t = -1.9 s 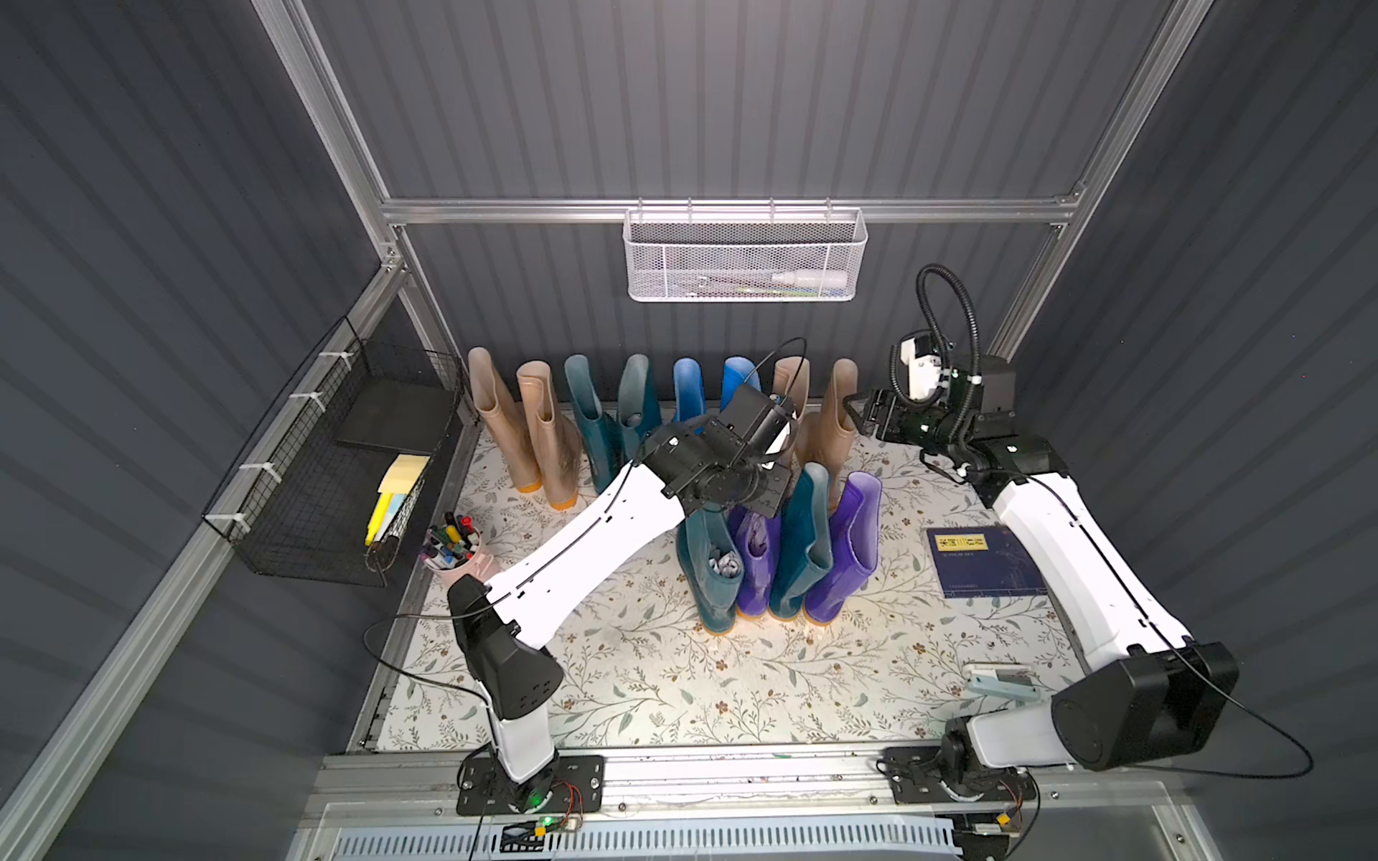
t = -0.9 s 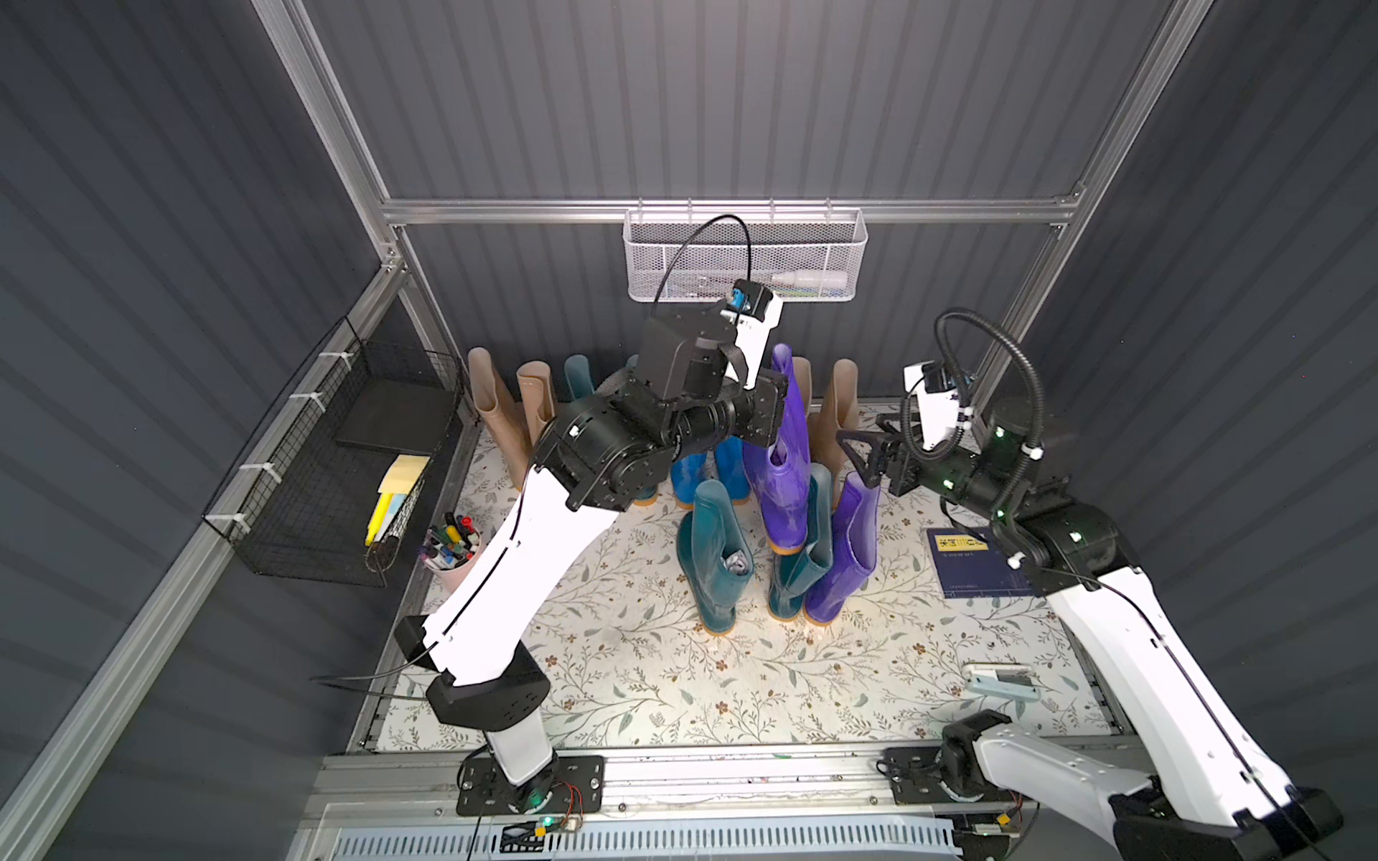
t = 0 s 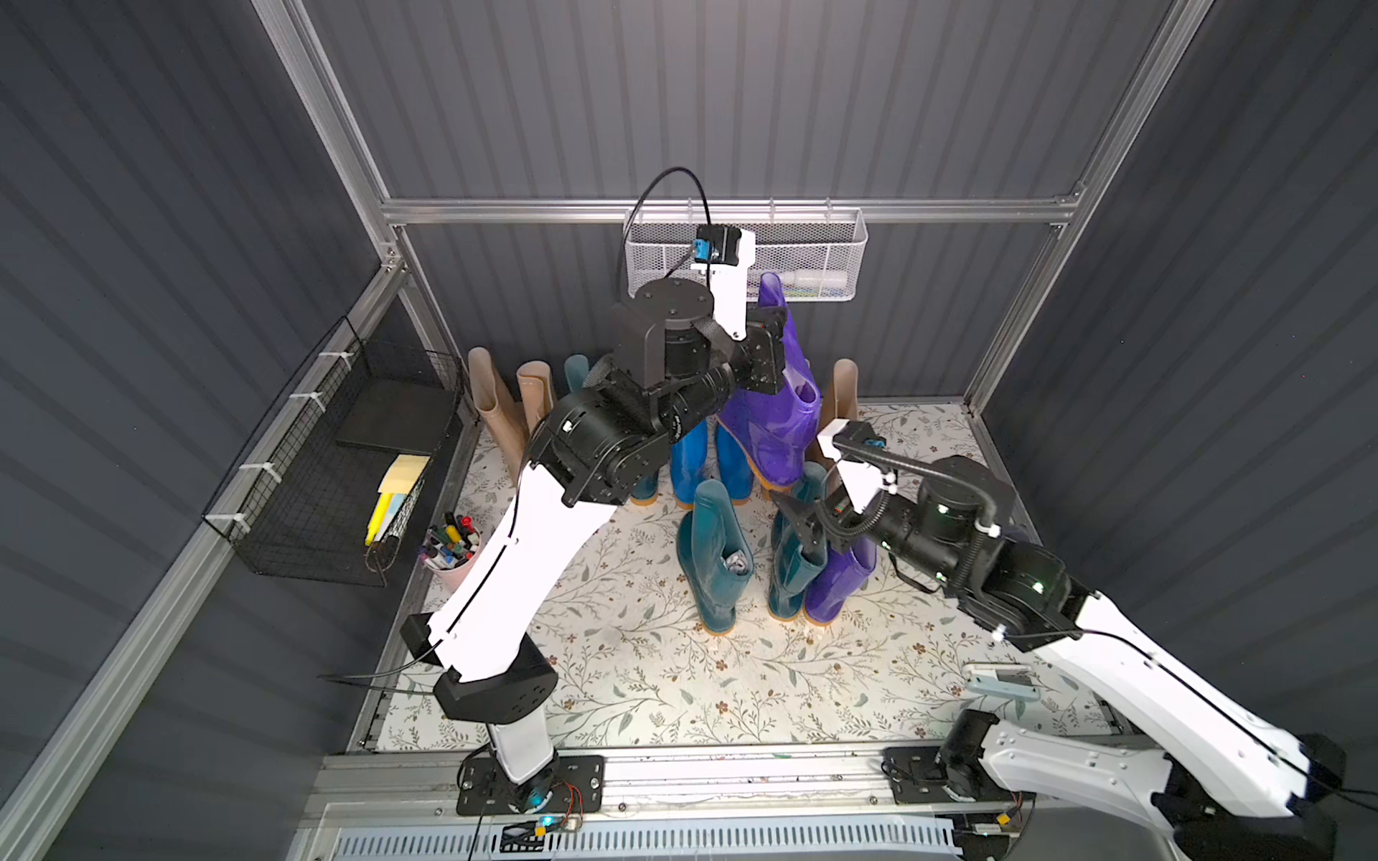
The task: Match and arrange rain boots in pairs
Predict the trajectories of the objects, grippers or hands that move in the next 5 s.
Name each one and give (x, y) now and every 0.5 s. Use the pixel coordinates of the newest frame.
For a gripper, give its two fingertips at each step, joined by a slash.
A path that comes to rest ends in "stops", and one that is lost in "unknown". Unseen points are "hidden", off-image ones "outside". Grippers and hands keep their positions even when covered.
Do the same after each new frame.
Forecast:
purple rain boot: (773, 403) (782, 383) (784, 387) (810, 381) (945, 351) (977, 387) (926, 418) (895, 424) (887, 419) stops
robot's left gripper: (778, 311)/(780, 312) (784, 302)/(786, 302) (779, 293)/(781, 293) (741, 283)/(787, 285) (730, 318)/(777, 324) (757, 383)/(801, 401) (752, 411)/(798, 432) (753, 409)/(800, 427) (743, 413)/(790, 431) (735, 418)/(783, 437) (730, 421)/(780, 440)
robot's right gripper: (774, 491)/(823, 443) (769, 426)/(830, 390) (796, 389)/(805, 383) (831, 390)/(834, 389) (952, 366)/(955, 366) (990, 392)/(993, 392) (932, 420)/(934, 420) (900, 424)/(902, 425) (881, 423)/(883, 423) (875, 425)/(892, 429) (873, 427)/(898, 434)

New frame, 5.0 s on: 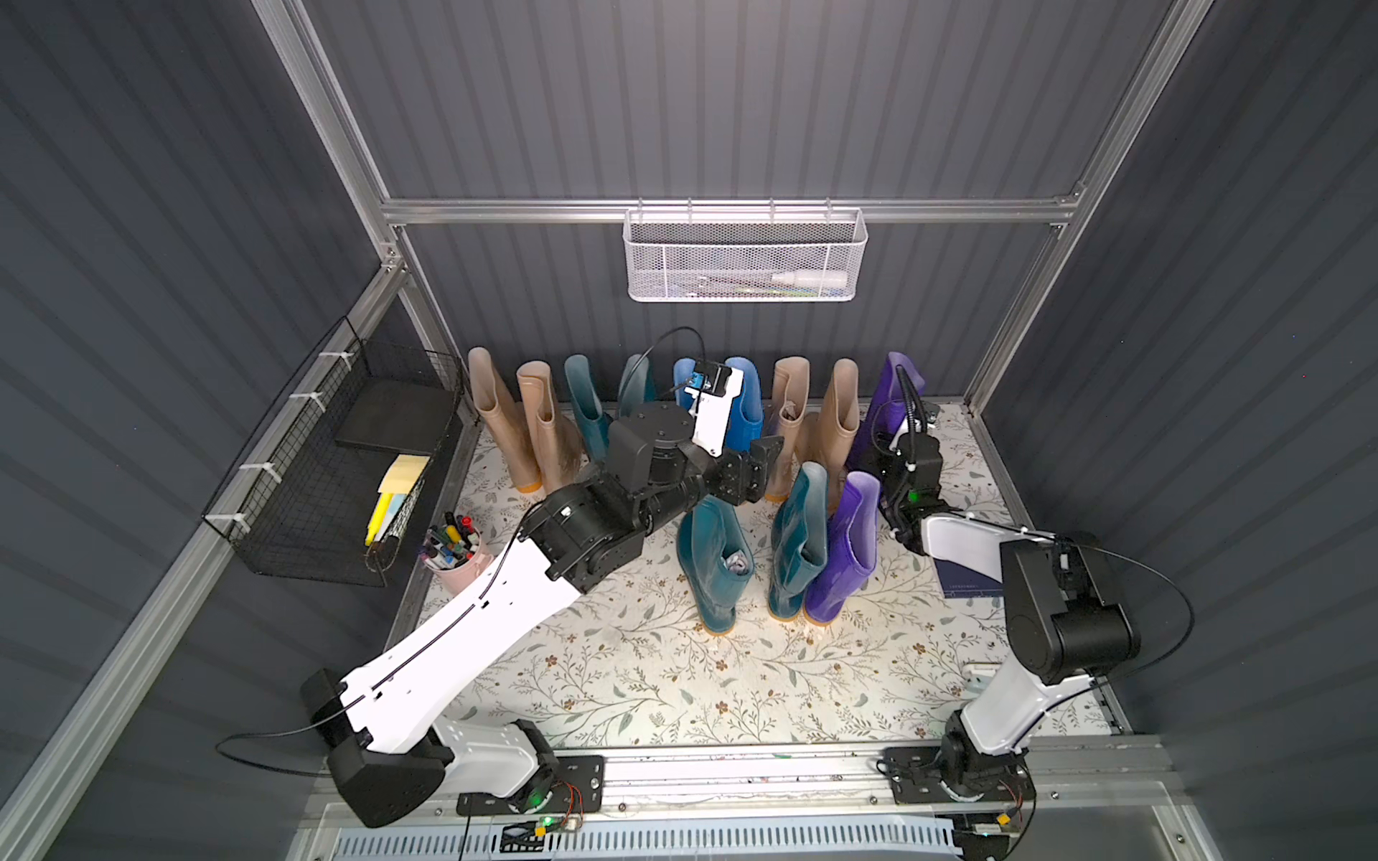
purple rain boot: (846, 549) (846, 549) (846, 549) (846, 549) (846, 549) (846, 549) (846, 549) (848, 551) (850, 555) (860, 562) (885, 565)
robot's left gripper: (730, 421)/(780, 440) (728, 420)/(779, 438) (730, 423)/(784, 445) (734, 433)/(787, 459) (743, 446)/(791, 478) (763, 478)/(806, 512) (761, 487)/(805, 521) stops
robot's right gripper: (874, 427)/(897, 434) (873, 423)/(888, 427) (870, 429)/(902, 438) (884, 430)/(924, 443) (900, 438)/(947, 450) (881, 483)/(927, 494) (837, 515)/(881, 523) (840, 526)/(877, 532) (858, 528)/(860, 529) (873, 539)/(875, 539) (899, 545)/(901, 545)

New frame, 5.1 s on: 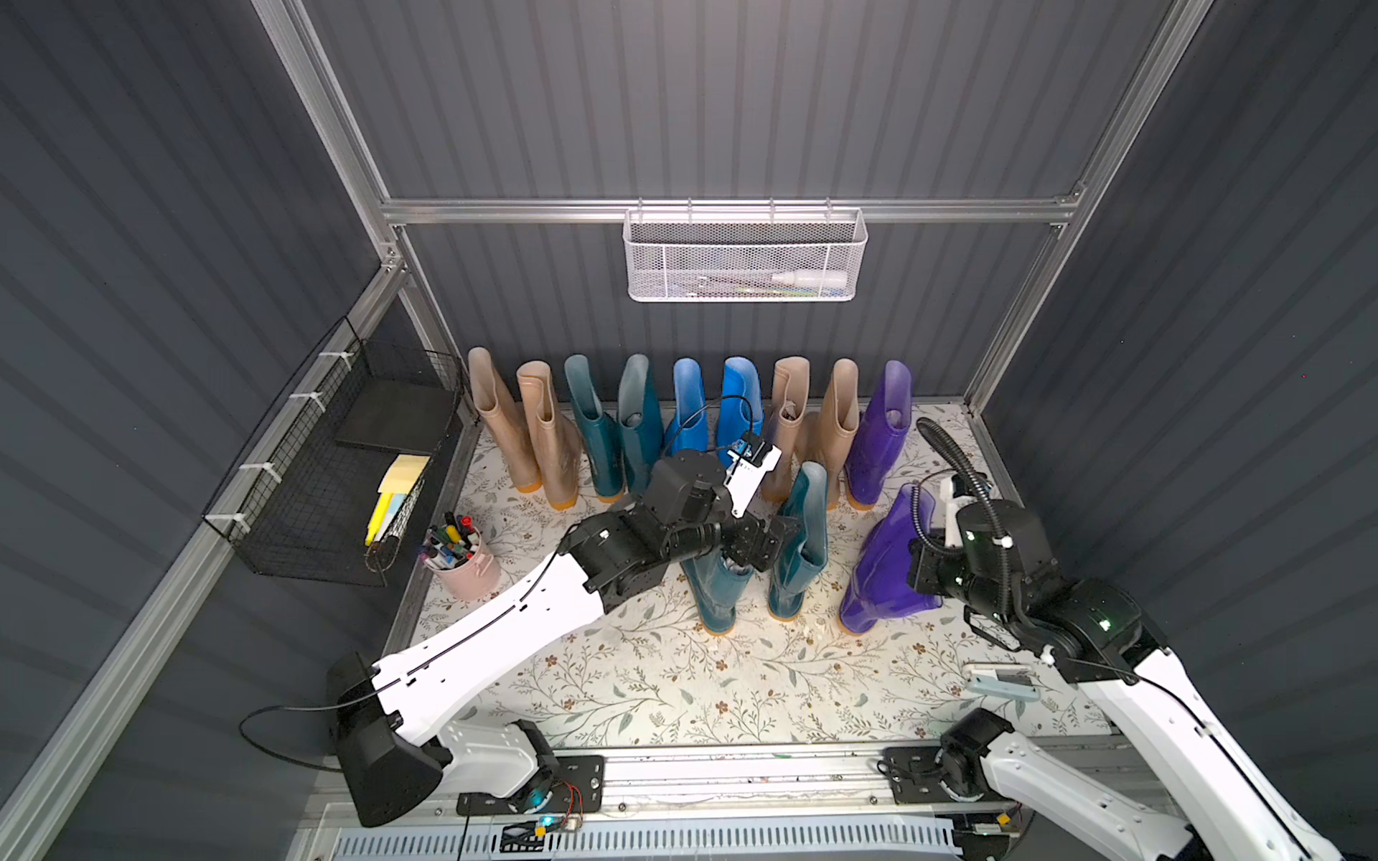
purple rain boot: (891, 566) (934, 539) (947, 506) (936, 465) (927, 451) (924, 447) stops
robot's right gripper: (911, 543)/(913, 543) (953, 522)/(955, 522) (970, 479)/(972, 480) (957, 437)/(958, 437) (937, 419)/(938, 419) (920, 411)/(921, 411) (920, 400)/(947, 402) (932, 396)/(976, 408) (929, 417)/(975, 433) (917, 441)/(961, 461) (929, 435)/(947, 443)

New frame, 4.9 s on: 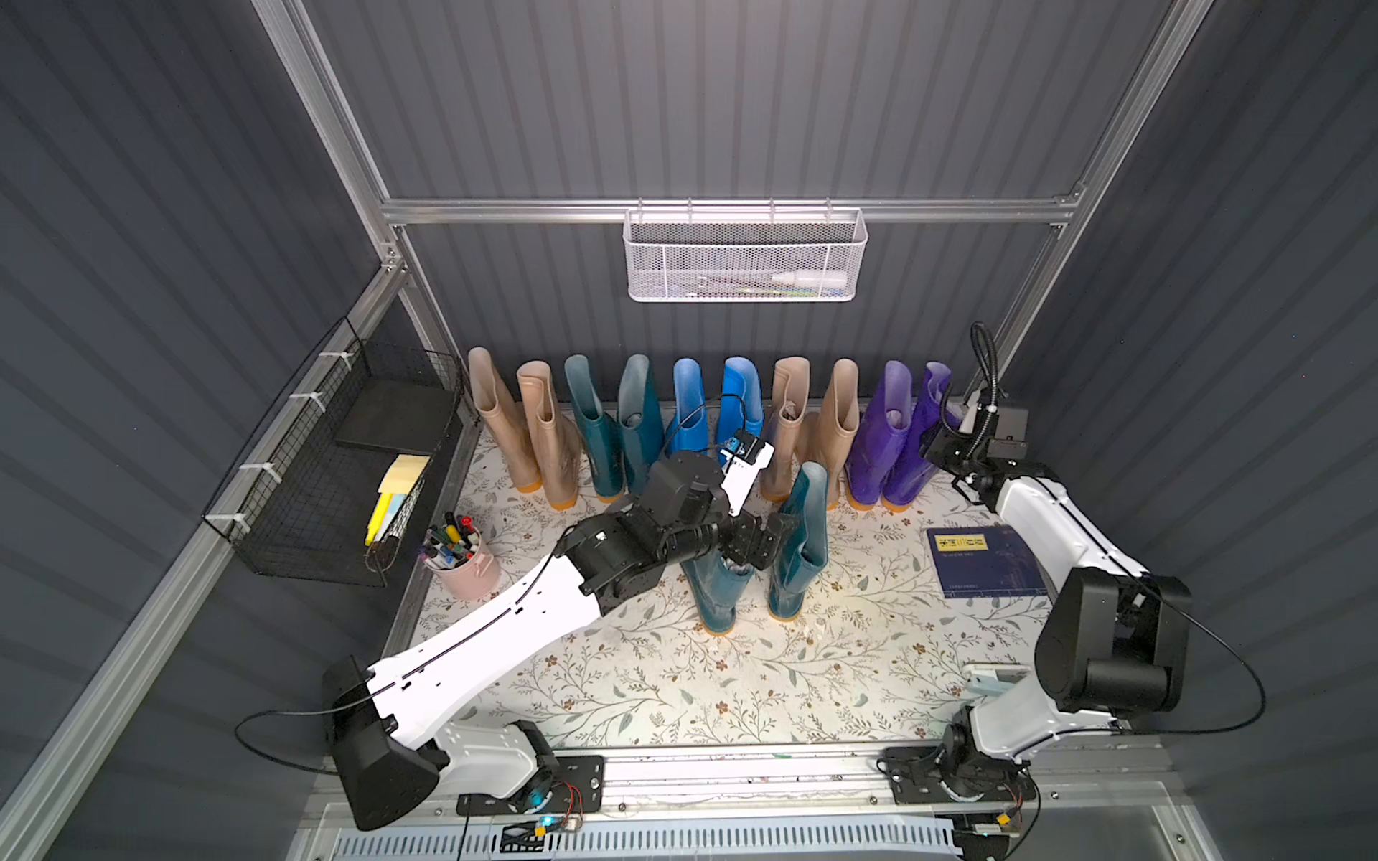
robot's right gripper: (924, 436)/(950, 449) (936, 429)/(950, 432) (942, 420)/(950, 421) (934, 424)/(966, 432) (939, 396)/(978, 409) (932, 386)/(972, 401) (938, 391)/(951, 395) (930, 386)/(936, 387) (926, 386)/(931, 387) (934, 373)/(964, 379) (945, 379)/(990, 390)

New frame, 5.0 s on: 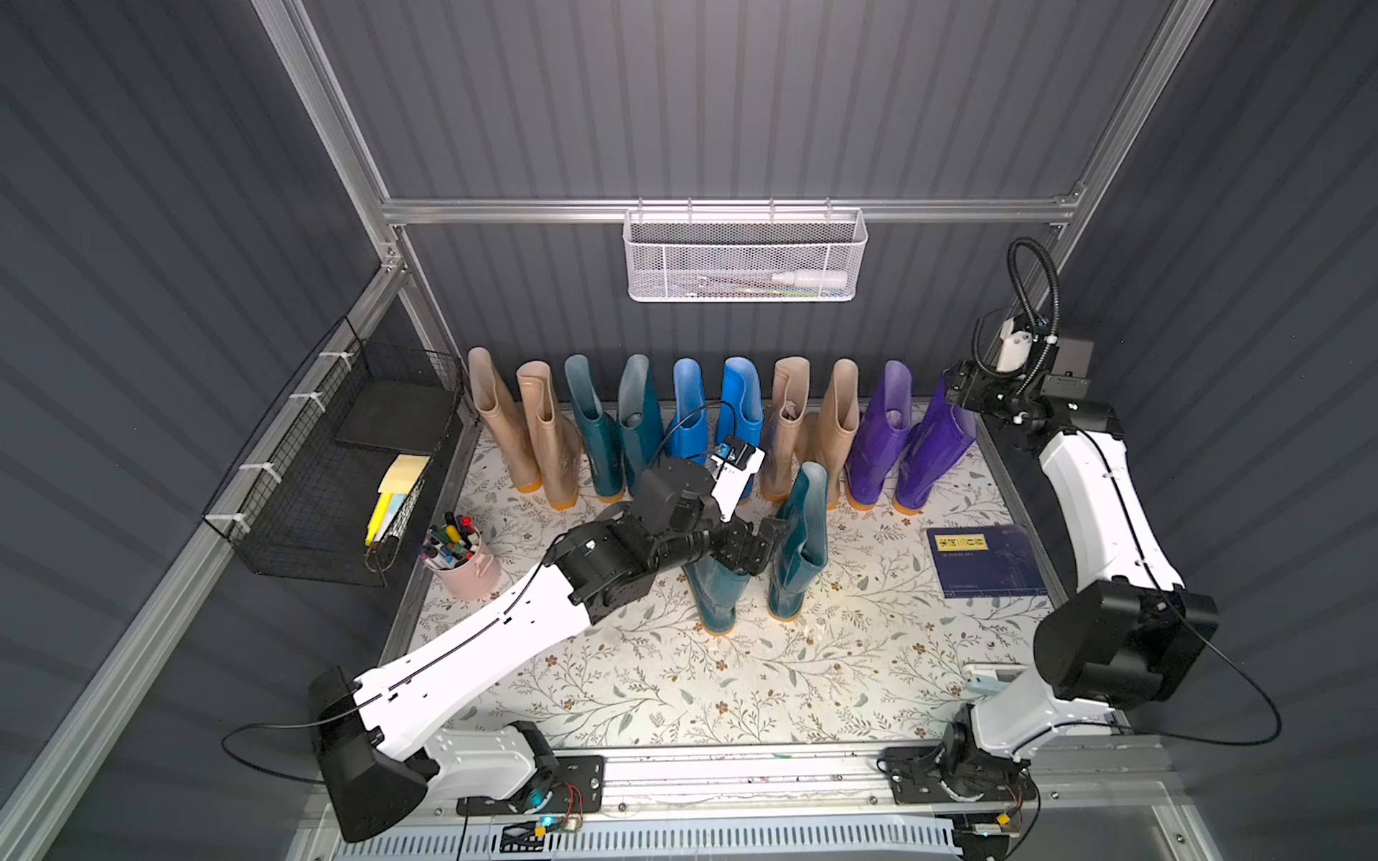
robot's left gripper: (738, 493)/(788, 525) (738, 493)/(788, 525) (737, 494)/(788, 526) (735, 494)/(785, 526) (734, 493)/(785, 526) (727, 491)/(780, 523) (686, 479)/(748, 499) (676, 492)/(740, 501) (686, 508)/(745, 513) (710, 513)/(715, 514) (706, 513)/(708, 514)
robot's right gripper: (946, 376)/(991, 387) (937, 389)/(975, 400) (948, 387)/(958, 390) (931, 387)/(933, 387) (921, 384)/(935, 386) (922, 374)/(950, 379) (921, 365)/(961, 370) (883, 415)/(926, 418) (873, 436)/(915, 439) stops

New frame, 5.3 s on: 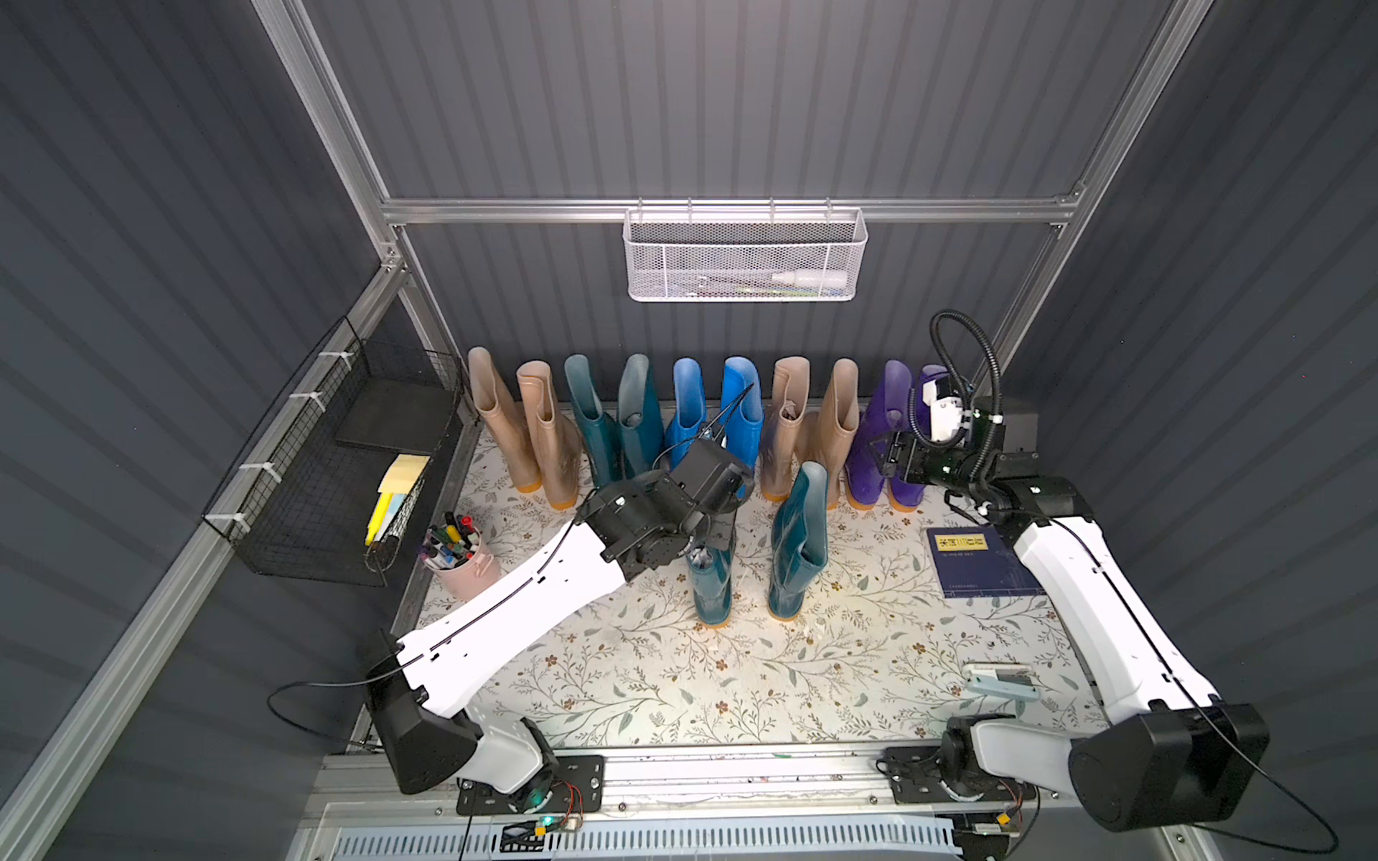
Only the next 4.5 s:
robot's left gripper: (708, 503)/(710, 504) (714, 504)/(717, 505) (719, 498)/(721, 499) (721, 501)/(723, 502) (710, 490)/(747, 495) (680, 458)/(738, 468) (648, 480)/(710, 492) (630, 482)/(695, 491) stops
robot's right gripper: (869, 443)/(909, 446) (868, 449)/(909, 453) (870, 454)/(911, 457) (867, 462)/(909, 466) (865, 468)/(907, 471) (831, 488)/(882, 481) (789, 508)/(839, 500) (805, 511)/(806, 511) (809, 512)/(810, 512) (795, 510)/(796, 509)

